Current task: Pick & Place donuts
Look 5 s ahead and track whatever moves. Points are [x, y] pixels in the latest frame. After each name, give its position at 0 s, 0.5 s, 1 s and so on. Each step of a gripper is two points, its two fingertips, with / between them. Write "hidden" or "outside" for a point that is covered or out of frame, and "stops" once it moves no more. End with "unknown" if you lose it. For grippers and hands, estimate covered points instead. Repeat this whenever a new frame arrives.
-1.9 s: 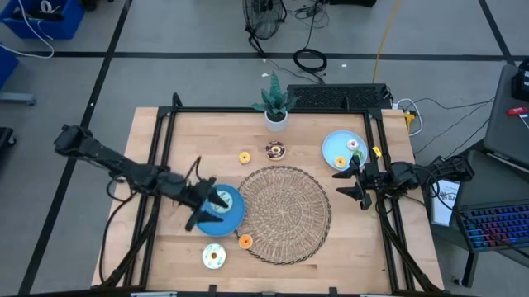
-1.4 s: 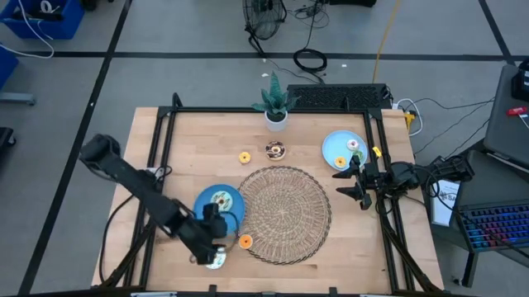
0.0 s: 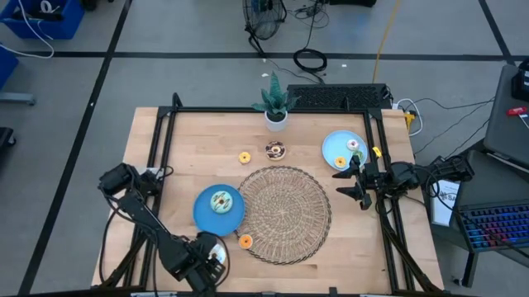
white sprinkled donut: [214, 256] [214, 256] [214, 256] [214, 255] [214, 255] [215, 255] [215, 259] [220, 264] [224, 258] [224, 237] [221, 216]
robot's left gripper: [202, 253]/[213, 261] [197, 247]/[208, 254] [202, 252]/[213, 260] [201, 249]/[212, 256] [202, 251]/[210, 256] [205, 252]/[209, 255] [207, 255]/[211, 259] [213, 259]/[217, 263] [218, 251]/[221, 257] [219, 228]/[222, 234] [216, 206]/[219, 211]

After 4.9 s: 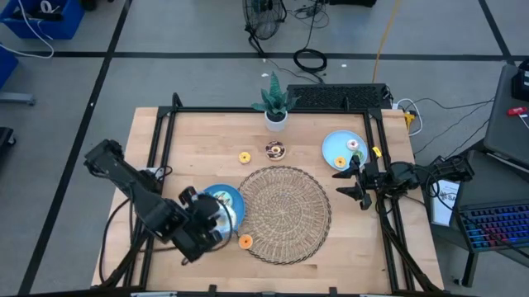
white sprinkled donut: [224, 219] [208, 208] [206, 209] [203, 212] [203, 212] [203, 212] [205, 214] [205, 219] [206, 223] stops
robot's left gripper: [217, 208]/[220, 214] [203, 202]/[207, 205] [200, 204]/[204, 206] [197, 208]/[201, 210] [196, 208]/[200, 210] [195, 206]/[203, 210] [198, 211]/[209, 218] [204, 203]/[213, 211] [205, 203]/[213, 213] [196, 223]/[205, 235] [207, 222]/[211, 240]

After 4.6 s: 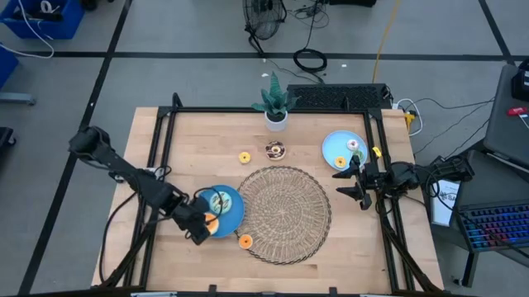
white sprinkled donut: [207, 224] [207, 224] [207, 219] [206, 219] [206, 219] [207, 218] [209, 217] [214, 217] [220, 217] [224, 203] [222, 213]
robot's left gripper: [196, 227]/[205, 239] [206, 222]/[209, 240] [204, 216]/[208, 233] [203, 217]/[208, 234] [203, 218]/[208, 234] [204, 226]/[205, 229] [207, 223]/[207, 224] [218, 228]/[218, 228] [219, 224]/[219, 224] [221, 204]/[221, 204] [219, 218]/[219, 218]
robot's right gripper: [337, 187]/[334, 176] [337, 187]/[334, 176] [337, 187]/[334, 176] [337, 187]/[334, 176] [337, 187]/[334, 176] [337, 187]/[334, 176] [337, 187]/[334, 176] [337, 187]/[334, 176] [337, 187]/[334, 176] [348, 192]/[341, 184] [343, 196]/[337, 188]

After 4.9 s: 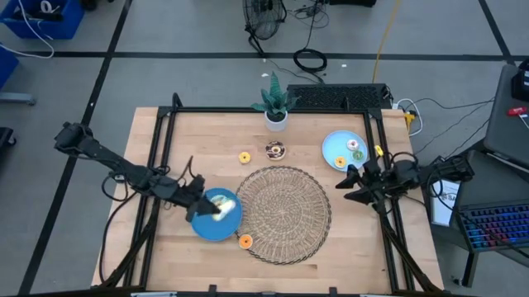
white sprinkled donut: [224, 210] [213, 220] [207, 220] [208, 219] [214, 221] [214, 222] [214, 223] [219, 227] stops
robot's left gripper: [221, 212]/[221, 212] [215, 220]/[215, 220] [206, 220]/[206, 220] [206, 219]/[208, 220] [203, 221]/[208, 223] [200, 216]/[205, 217] [203, 213]/[208, 214] [214, 221]/[217, 222] [222, 220]/[224, 221] [213, 226]/[217, 226] [210, 228]/[215, 228]

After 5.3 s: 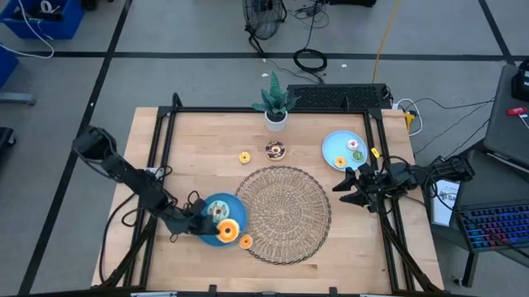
white sprinkled donut: [227, 230] [230, 231] [231, 232] [230, 232] [226, 236] [222, 239] [215, 241] [205, 243] stops
dark blue plate: [221, 219] [224, 220] [225, 220] [224, 221] [222, 223] [220, 224] [216, 227] [211, 231] stops
mint green donut: [218, 211] [221, 212] [222, 212] [222, 213] hidden hidden hidden hidden hidden [216, 223] [216, 223]
robot's left gripper: [217, 234]/[221, 234] [228, 234]/[229, 235] [255, 207]/[258, 212] [249, 211]/[254, 217] [235, 219]/[240, 224] [237, 231]/[242, 236] [224, 231]/[229, 235] [216, 234]/[222, 239] [208, 224]/[214, 229] [200, 228]/[207, 234] [201, 235]/[207, 241]

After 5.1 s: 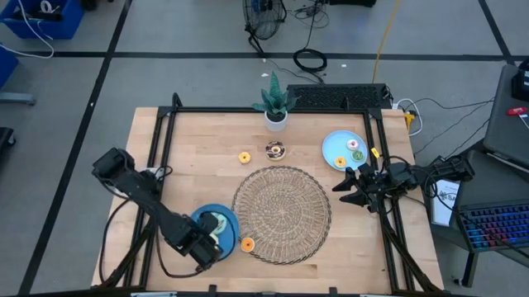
white sprinkled donut: [207, 243] [207, 243] [207, 242] [211, 242] [216, 242] [219, 241] [218, 232] [215, 228] [213, 230] [211, 230] [209, 232]
robot's left gripper: [202, 236]/[208, 241] [199, 236]/[205, 242] [193, 234]/[199, 240] [195, 238]/[201, 244] [202, 244]/[203, 244] [218, 234]/[218, 234] [219, 225]/[219, 225] [217, 221]/[218, 223] [213, 226]/[213, 227] [211, 227]/[212, 227] [207, 223]/[211, 231]

